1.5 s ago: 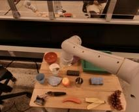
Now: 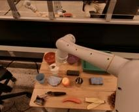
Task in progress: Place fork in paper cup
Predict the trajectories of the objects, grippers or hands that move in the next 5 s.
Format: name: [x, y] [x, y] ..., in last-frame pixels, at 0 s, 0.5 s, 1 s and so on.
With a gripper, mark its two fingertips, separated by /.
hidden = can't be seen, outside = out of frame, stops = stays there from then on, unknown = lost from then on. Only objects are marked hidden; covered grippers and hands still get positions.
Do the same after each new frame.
silver fork: [59, 65] [57, 65] [56, 65] [55, 64] [54, 65] [54, 66] [54, 66] stops
robot's right gripper: [57, 66]/[56, 65] [55, 66]/[55, 65] [54, 66]/[54, 66] [54, 65]/[53, 64] [52, 65]/[52, 65] [51, 66]/[51, 65] [52, 67]/[51, 67] [52, 67]/[52, 67] [52, 68]/[51, 67] [51, 68]/[51, 67] [51, 68]/[51, 68]

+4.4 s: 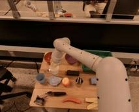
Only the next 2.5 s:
robot's right gripper: [51, 68]/[51, 67] [51, 68]/[51, 68] [51, 69]/[51, 68] [51, 69]/[50, 68] [53, 72]/[49, 66] [55, 73]/[47, 64]

